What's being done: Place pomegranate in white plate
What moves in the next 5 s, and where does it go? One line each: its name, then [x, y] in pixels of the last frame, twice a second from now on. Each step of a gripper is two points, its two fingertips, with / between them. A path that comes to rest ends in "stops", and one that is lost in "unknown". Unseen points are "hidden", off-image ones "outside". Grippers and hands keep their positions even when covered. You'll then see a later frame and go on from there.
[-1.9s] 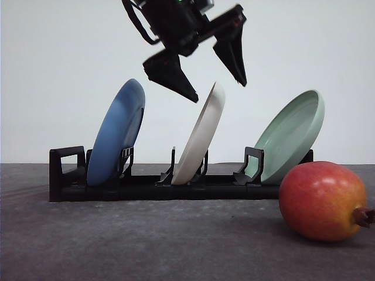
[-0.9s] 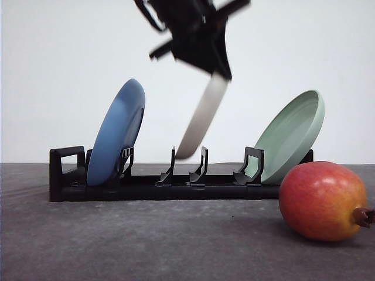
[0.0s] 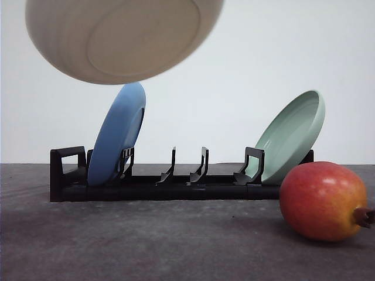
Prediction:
white plate: [124, 20] [116, 141] [113, 230] [117, 235] stops
red pomegranate: [324, 201] [324, 201] [324, 201] [324, 201] [324, 201] [324, 201] [326, 201] [268, 165] [180, 162] [131, 200] [128, 200]
robot's left gripper: outside [190, 165]/[190, 165] outside [172, 190]/[221, 225] [72, 1]/outside outside outside stops
robot's right gripper: outside outside outside outside outside/[359, 37] [295, 139]/[341, 161] [290, 224]/[336, 231] [278, 194]/[304, 199] [108, 192]/[142, 195] [81, 233]/[140, 231] [87, 153]/[144, 165]

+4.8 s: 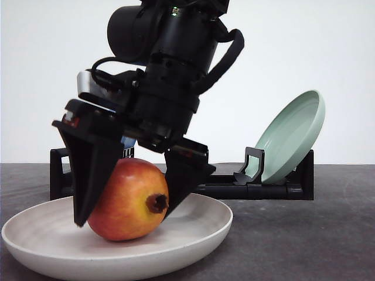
robot's right gripper: [79, 225]/[141, 225] [181, 53]/[228, 74] outside outside outside stops

